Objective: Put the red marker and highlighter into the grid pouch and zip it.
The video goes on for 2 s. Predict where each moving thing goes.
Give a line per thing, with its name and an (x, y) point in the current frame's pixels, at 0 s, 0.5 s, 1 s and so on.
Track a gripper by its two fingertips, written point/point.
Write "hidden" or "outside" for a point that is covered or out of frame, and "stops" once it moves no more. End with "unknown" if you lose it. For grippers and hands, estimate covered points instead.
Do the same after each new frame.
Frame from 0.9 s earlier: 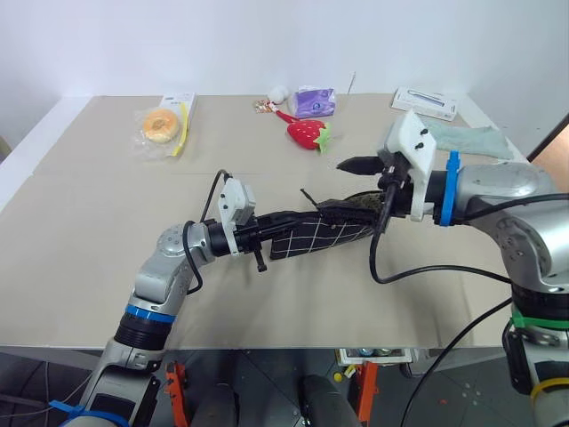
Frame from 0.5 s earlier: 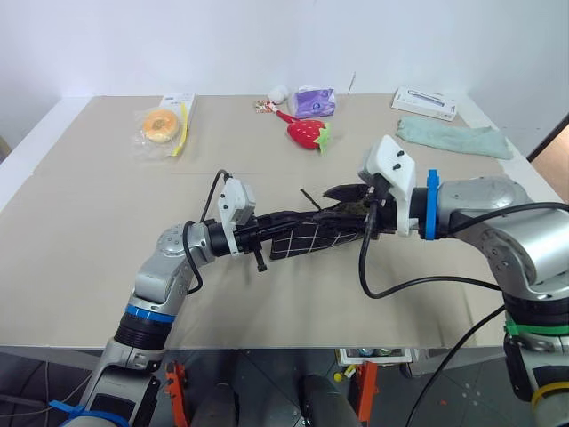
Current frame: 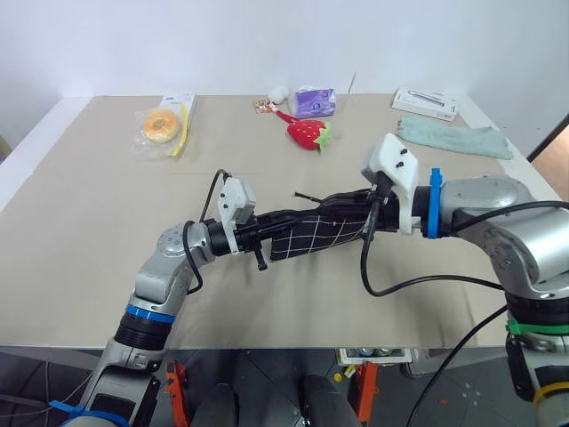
black grid-pattern zipper pouch: (325, 228) (328, 223) (328, 231) (321, 240) (320, 241)
left gripper: (309, 213)/(309, 217) (309, 214)/(309, 219) (310, 225)/(312, 239) (282, 207)/(294, 246) (211, 157)/(237, 173)
right gripper: (318, 206)/(317, 210) (402, 179)/(401, 182) (437, 147)/(412, 164) (468, 159)/(429, 177) (461, 185)/(425, 204)

